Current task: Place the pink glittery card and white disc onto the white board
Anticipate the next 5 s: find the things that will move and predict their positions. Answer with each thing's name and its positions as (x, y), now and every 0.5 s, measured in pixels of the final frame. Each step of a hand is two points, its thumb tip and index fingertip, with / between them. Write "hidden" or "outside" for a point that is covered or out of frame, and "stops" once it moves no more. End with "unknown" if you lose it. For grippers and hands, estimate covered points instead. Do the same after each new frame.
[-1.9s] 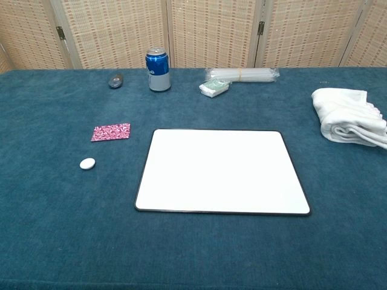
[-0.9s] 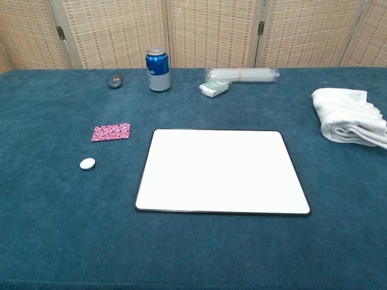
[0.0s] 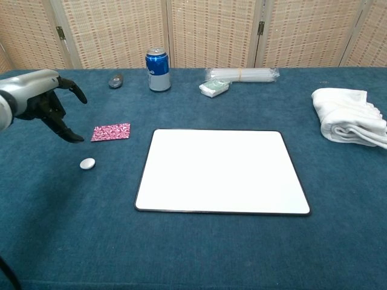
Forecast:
pink patterned card: (111, 132) (111, 132) (111, 132) (111, 132) (111, 132) (111, 132) (112, 133) (113, 133) (116, 130) (151, 152) (173, 166)
five-fingered robot hand: (82, 140)/(86, 102) (95, 140)/(93, 106) (99, 143)/(99, 113) (99, 138)/(102, 112) (101, 143)/(103, 119) (105, 142)/(107, 120) (108, 143)/(108, 123) (109, 143)/(109, 125) (112, 141)/(112, 123) (147, 163)/(147, 139) (191, 174)/(189, 147)

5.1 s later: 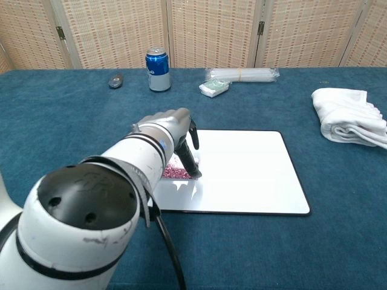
white disc: hidden hidden (88, 163) (88, 163) (88, 163) (87, 163) (85, 163) (86, 161) (112, 157) (166, 154) (178, 155)
five-fingered robot hand: (200, 176)/(197, 148) (187, 164)/(187, 133) (102, 174)/(105, 152) (90, 170)/(93, 151) (88, 169)/(92, 152) (92, 171)/(94, 156) (91, 172)/(92, 158) (92, 170)/(92, 157) (118, 166)/(117, 152) (170, 164)/(170, 148) (183, 165)/(182, 149)

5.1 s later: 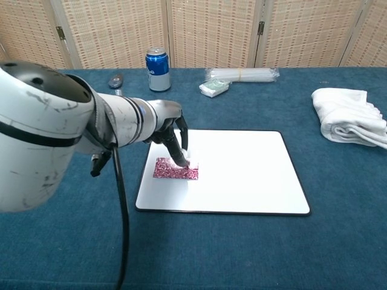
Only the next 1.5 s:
white disc: (181, 155) (180, 166) stops
five-fingered robot hand: (185, 165)/(184, 149) (183, 170)/(184, 158) (177, 164)/(184, 141) outside

